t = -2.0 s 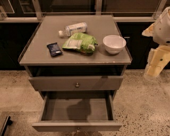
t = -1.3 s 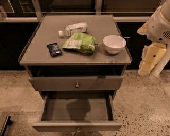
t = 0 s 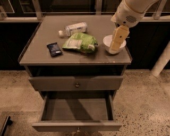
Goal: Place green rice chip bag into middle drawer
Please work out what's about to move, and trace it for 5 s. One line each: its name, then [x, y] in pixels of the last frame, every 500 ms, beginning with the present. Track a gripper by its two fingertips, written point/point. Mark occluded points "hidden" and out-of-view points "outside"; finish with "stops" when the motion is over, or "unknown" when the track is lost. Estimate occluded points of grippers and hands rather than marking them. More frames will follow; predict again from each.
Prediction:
robot gripper: [113, 52]/[111, 20] [112, 55]/[113, 22] [106, 53]/[108, 23] [98, 51]/[102, 23] [92, 51]/[95, 26] [85, 52]/[89, 30] [83, 51]/[85, 33] [81, 48]/[83, 37] [81, 45]/[82, 40] stops

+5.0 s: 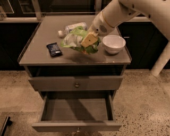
green rice chip bag: [81, 41] [80, 46] [80, 54] [79, 66] [78, 86] [78, 94] [79, 103] [81, 106] [87, 112] [86, 113] [86, 114]
robot gripper: [81, 45]/[83, 40] [79, 52]/[81, 46] [79, 60]/[81, 54] [79, 72]/[81, 65] [80, 92]/[82, 85] [80, 100]/[82, 94] [80, 108]/[83, 103] [83, 111]/[85, 106] [87, 116]/[89, 112] stops

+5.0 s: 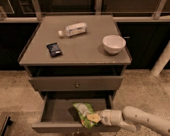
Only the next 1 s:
green rice chip bag: [86, 114] [84, 112] [82, 109]
robot gripper: [87, 117]/[89, 113] [85, 119]/[90, 111] [84, 122]/[92, 110]

